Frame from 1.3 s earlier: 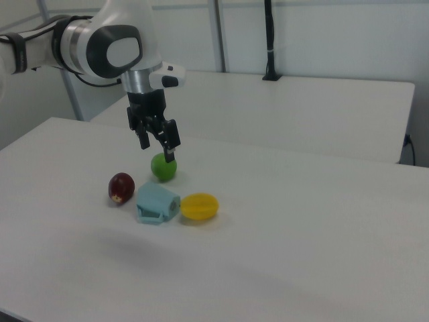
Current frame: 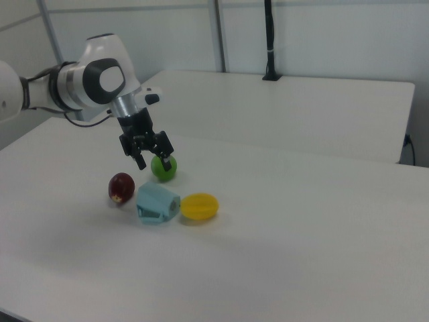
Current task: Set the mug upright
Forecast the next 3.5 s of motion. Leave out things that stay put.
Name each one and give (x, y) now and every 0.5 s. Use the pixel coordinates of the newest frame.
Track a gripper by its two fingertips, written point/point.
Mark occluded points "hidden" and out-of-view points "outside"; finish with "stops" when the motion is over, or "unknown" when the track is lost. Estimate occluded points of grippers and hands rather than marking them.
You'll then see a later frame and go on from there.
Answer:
light blue mug: (158, 203) (158, 204) (158, 205) (156, 203) (151, 198) (151, 193) (151, 189) (154, 196)
robot gripper: (143, 168)/(168, 170) (142, 176)/(165, 178) (141, 184)/(162, 187) (139, 187)/(159, 190) (138, 182)/(157, 187) (144, 178)/(162, 182) (150, 173)/(166, 177) (154, 170)/(173, 176)

